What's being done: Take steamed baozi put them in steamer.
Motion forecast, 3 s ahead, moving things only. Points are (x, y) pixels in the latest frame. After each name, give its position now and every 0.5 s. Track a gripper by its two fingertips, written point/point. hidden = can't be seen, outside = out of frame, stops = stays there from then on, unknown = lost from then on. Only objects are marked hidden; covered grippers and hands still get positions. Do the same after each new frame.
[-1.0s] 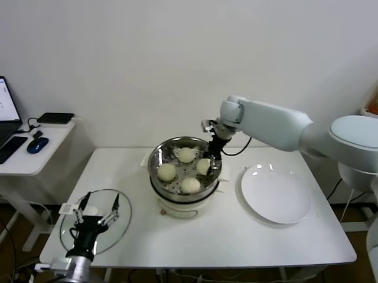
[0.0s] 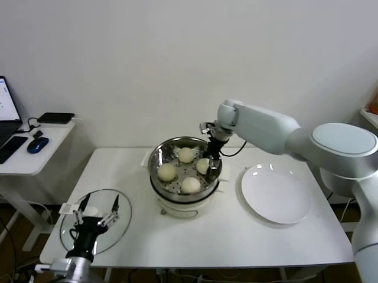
robot's left gripper: (90, 190)/(117, 192) (90, 190)/(117, 192) (90, 188)/(118, 189) (93, 185)/(121, 187) (96, 186)/(125, 189) stops
robot's right gripper: (205, 159)/(208, 173) (202, 155)/(207, 172) (209, 143)/(214, 161) (229, 132)/(232, 152) (241, 135)/(235, 155) (252, 133)/(235, 148) (266, 162)/(245, 171)

